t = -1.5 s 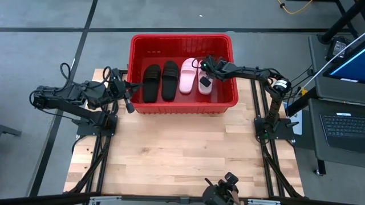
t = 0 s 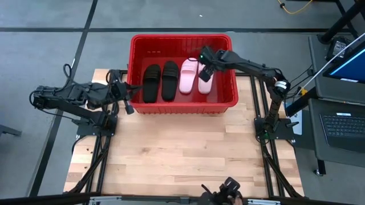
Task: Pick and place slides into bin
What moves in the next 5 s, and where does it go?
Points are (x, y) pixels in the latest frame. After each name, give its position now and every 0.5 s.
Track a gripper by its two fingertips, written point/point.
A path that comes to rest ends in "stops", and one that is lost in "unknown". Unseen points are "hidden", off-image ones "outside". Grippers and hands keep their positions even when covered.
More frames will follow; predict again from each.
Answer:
robot's left gripper: (143, 86)/(143, 86) (137, 88)/(137, 88) (140, 102)/(140, 102) (135, 106)/(135, 106) (139, 109)/(139, 109) (140, 105)/(140, 105) (140, 104)/(140, 104) stops
robot's right gripper: (208, 69)/(212, 64) (206, 57)/(206, 57) (177, 76)/(177, 76) (164, 93)/(164, 93) (167, 96)/(167, 96) (186, 94)/(186, 94) (212, 97)/(212, 97) (228, 103)/(228, 103) (234, 109)/(234, 109) (232, 113)/(232, 113) (230, 116)/(230, 116)

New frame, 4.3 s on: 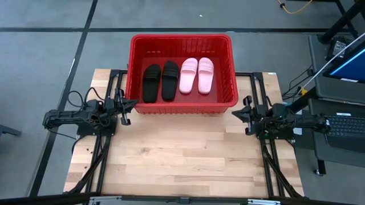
robot's right gripper: (233, 112)/(233, 112) (231, 115)/(231, 115) (229, 119)/(229, 119) stops

